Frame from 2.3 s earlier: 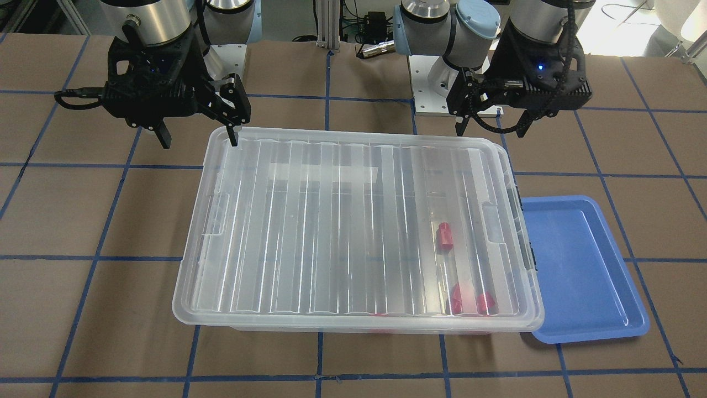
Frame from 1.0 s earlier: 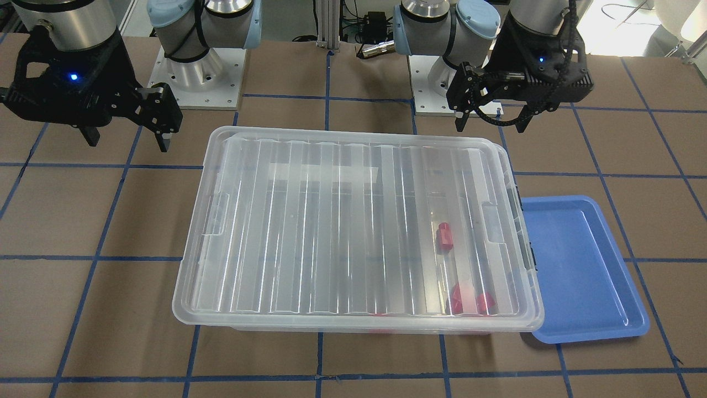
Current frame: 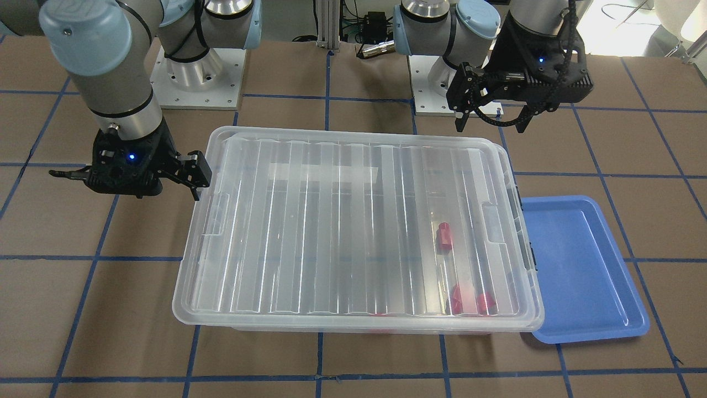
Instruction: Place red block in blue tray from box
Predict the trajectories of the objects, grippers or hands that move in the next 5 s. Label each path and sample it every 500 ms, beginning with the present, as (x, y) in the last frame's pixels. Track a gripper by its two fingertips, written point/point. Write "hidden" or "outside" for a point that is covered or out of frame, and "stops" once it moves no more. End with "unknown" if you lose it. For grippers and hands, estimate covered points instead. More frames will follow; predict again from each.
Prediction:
clear plastic box lid: (357, 227) (335, 226) (307, 225) (270, 224) (233, 222) stops
robot's left gripper: (516, 129)/(461, 128) (515, 130)/(460, 129) (515, 130)/(460, 129) (515, 130)/(460, 129) (511, 138)/(457, 137) (508, 153)/(456, 152) (498, 178)/(450, 179) (487, 189)/(442, 190) (475, 203)/(434, 204) (464, 217)/(425, 218) (461, 230)/(423, 231)
robot's right gripper: (201, 207)/(151, 205) (199, 211)/(149, 209) (150, 210)/(95, 202) (94, 205)/(35, 193) (79, 201)/(19, 188) (124, 196)/(65, 192) (185, 144)/(125, 146) (201, 135)/(143, 138) (190, 144)/(129, 146) stops

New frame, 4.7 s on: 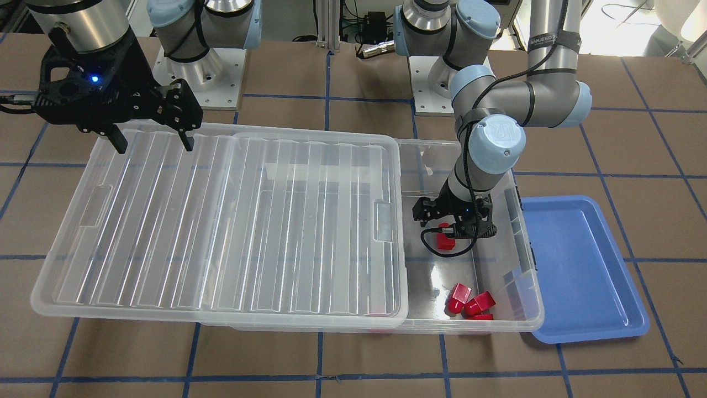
clear plastic box lid: (229, 222) (229, 222) (229, 222) (229, 222) (229, 222) (229, 222) (229, 222) (229, 222) (229, 222) (242, 223) (272, 225)
red block: (444, 235) (444, 235) (446, 236) (453, 237) (459, 237) (491, 235) (540, 231) (562, 238) (571, 249) (574, 256) (572, 256)
robot's left gripper: (462, 221)/(424, 223) (461, 232)/(423, 234) (459, 237)/(422, 239) (452, 239)/(435, 240) (458, 243)/(444, 244) (478, 233)/(461, 234) (529, 226)/(511, 227) (587, 233)/(572, 233) (583, 254)/(570, 255) (586, 253)/(566, 256) (600, 244)/(564, 247)
robot's right gripper: (188, 145)/(126, 147) (188, 145)/(126, 146) (188, 144)/(127, 146) (188, 143)/(127, 144) (188, 142)/(127, 144) (138, 148)/(74, 143) (59, 154)/(0, 147) (51, 164)/(3, 156) (67, 173)/(20, 165) (84, 180)/(37, 174) (121, 187)/(73, 185)

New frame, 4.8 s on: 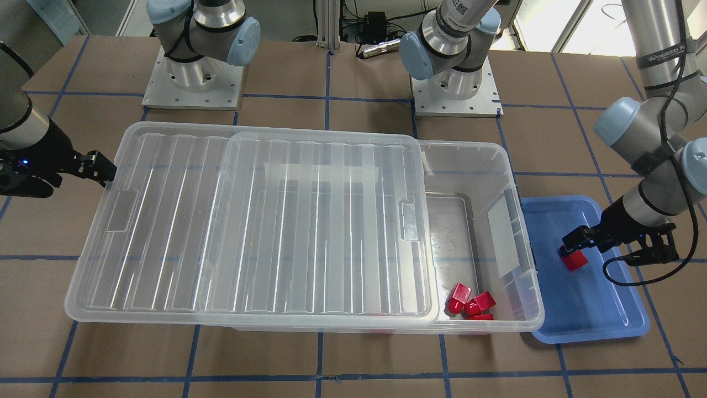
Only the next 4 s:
clear plastic box lid: (260, 224) (294, 225) (329, 226) (346, 227) stops
robot's left gripper: (595, 250)/(564, 253) (605, 217)/(563, 222) (555, 159)/(507, 163) (526, 138)/(472, 141) (517, 138)/(463, 139) (517, 146)/(464, 146) (511, 145)/(459, 144) stops
robot's right gripper: (106, 184)/(58, 181) (153, 190)/(104, 190) (184, 194)/(135, 194) (171, 188)/(116, 187) (194, 136)/(135, 136) (203, 133)/(144, 133) stops

